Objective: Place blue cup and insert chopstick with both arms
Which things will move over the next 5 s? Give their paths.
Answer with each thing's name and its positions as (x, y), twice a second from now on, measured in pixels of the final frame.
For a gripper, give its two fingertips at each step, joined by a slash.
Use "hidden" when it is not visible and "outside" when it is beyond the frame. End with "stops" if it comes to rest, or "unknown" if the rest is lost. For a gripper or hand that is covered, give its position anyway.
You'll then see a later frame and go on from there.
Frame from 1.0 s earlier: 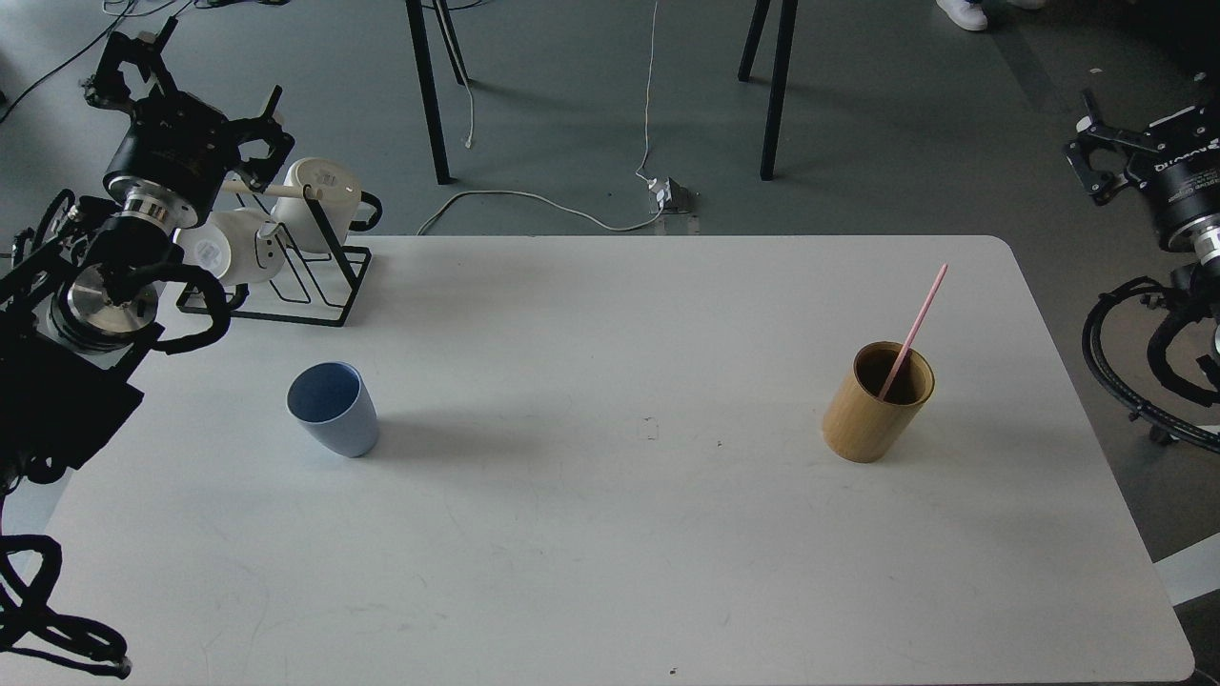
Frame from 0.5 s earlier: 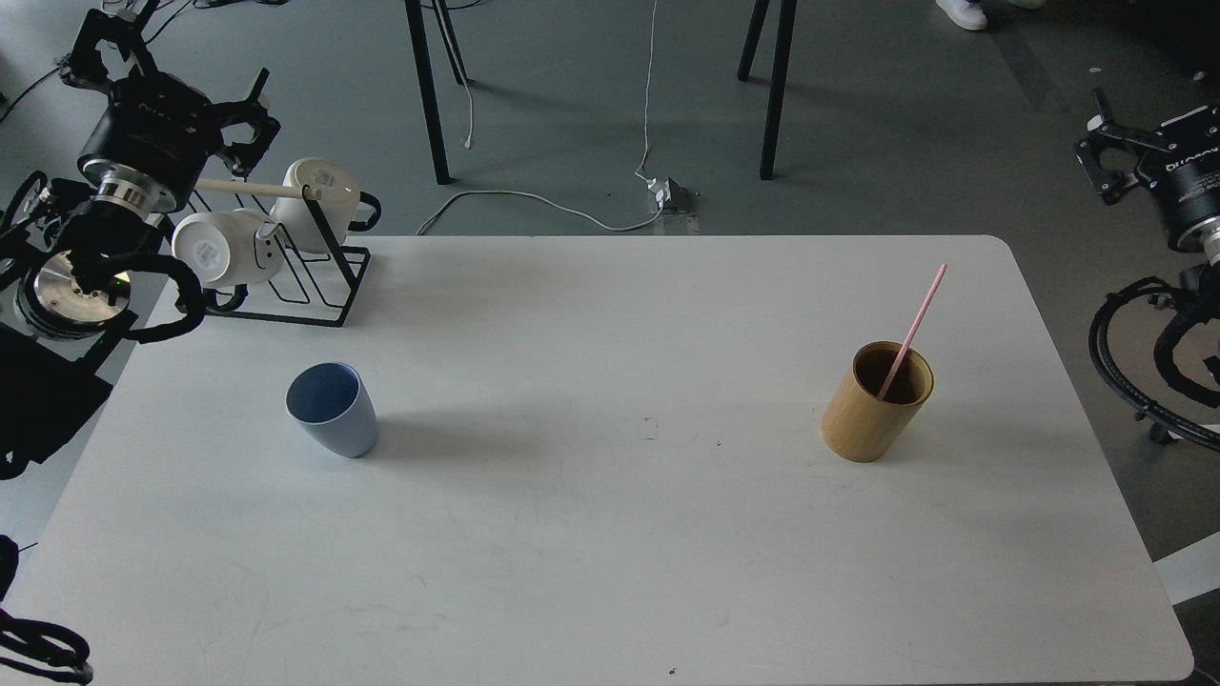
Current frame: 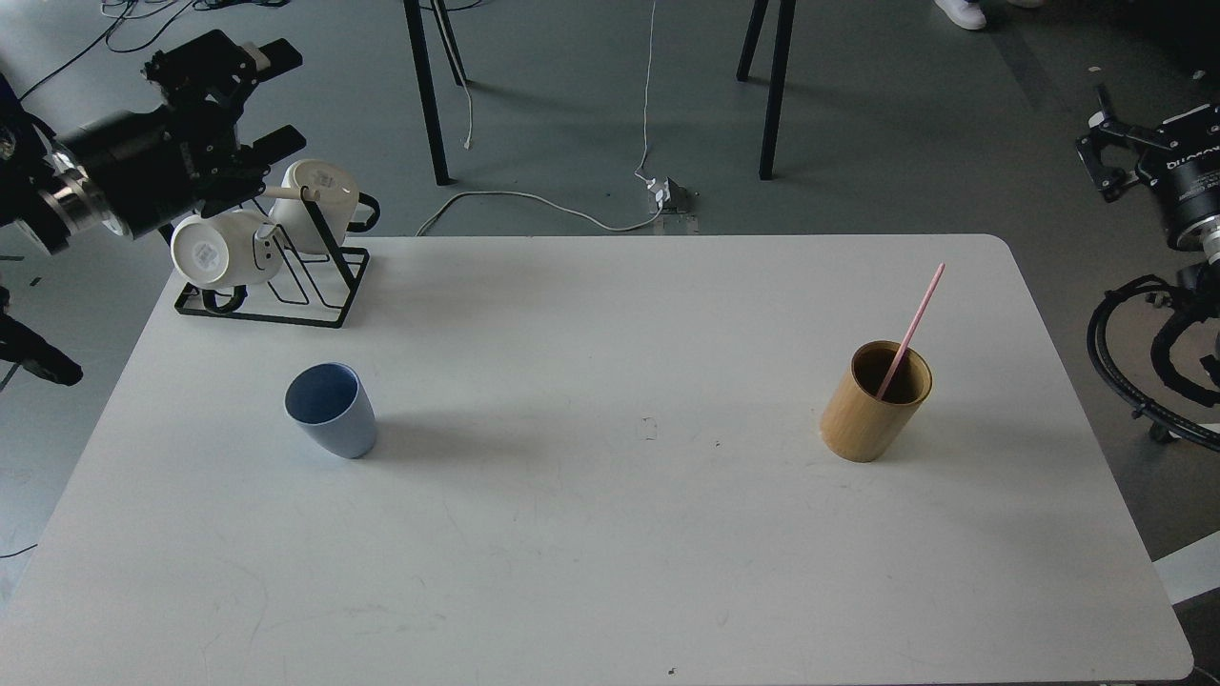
blue cup: (334, 410) (334, 410) (334, 410) (334, 410) (352, 389) (561, 263) (665, 400) (657, 423) (646, 444) stops
robot's left gripper: (283, 45)/(296, 128) (307, 259)/(253, 255) (304, 346)/(260, 321) (318, 375)/(305, 368) (319, 364)/(319, 364) (538, 212)/(538, 212) (656, 344)/(655, 344) (656, 392)/(654, 389) (649, 412)/(639, 393) (694, 347)/(647, 294) outside/(611, 39)
robot's right gripper: outside/(1100, 87) outside/(1108, 80) outside/(1115, 76) outside/(1117, 77) outside/(1119, 77) outside/(1159, 20) outside/(1178, 7) outside/(1181, 6) outside/(1193, 7) outside/(1211, 5) outside

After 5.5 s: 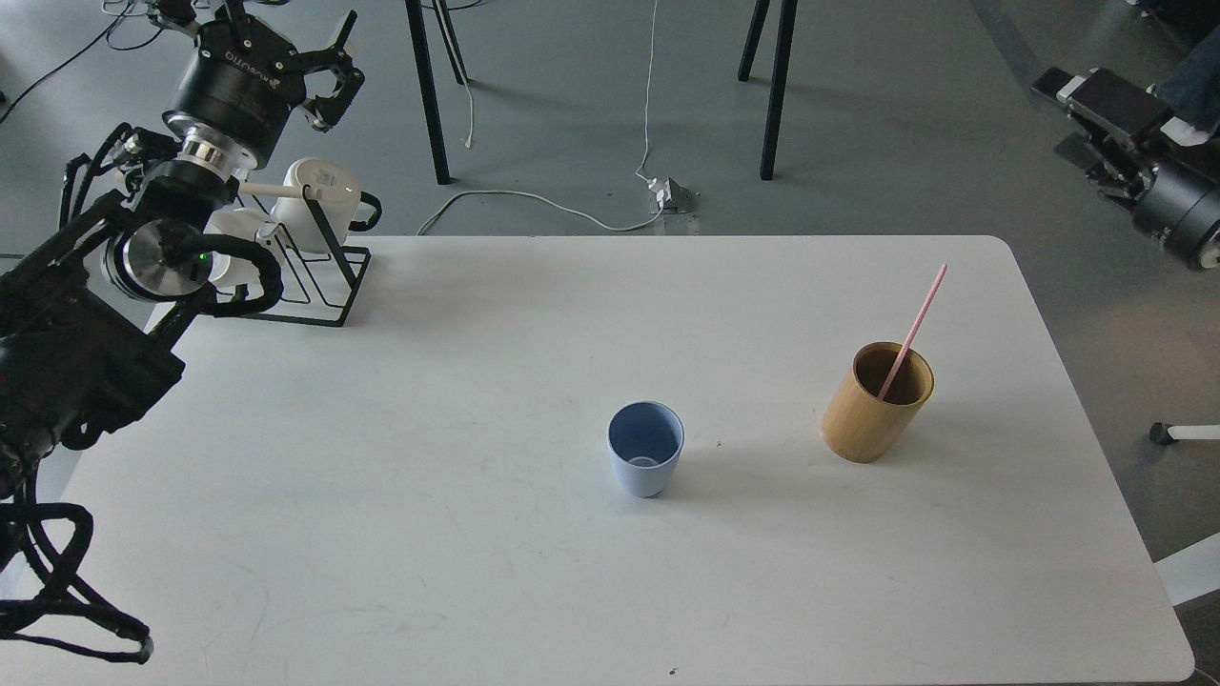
pink chopstick: (902, 353) (903, 353) (905, 354) (898, 350) (935, 274) (787, 215) (688, 284) (657, 345) (639, 391) (632, 399) (627, 400)
robot's left gripper: outside/(357, 24) outside/(344, 64) outside/(338, 60) outside/(344, 57) outside/(343, 41) stops
robot's right gripper: (1036, 86)/(1056, 142) (947, 282)/(1000, 285) (903, 324)/(928, 325) (898, 319)/(898, 319) (928, 254)/(928, 254) (809, 103)/(809, 103) (666, 244)/(666, 243) (646, 303)/(649, 302) (632, 337)/(653, 330) (656, 174)/(712, 180) outside/(876, 37)

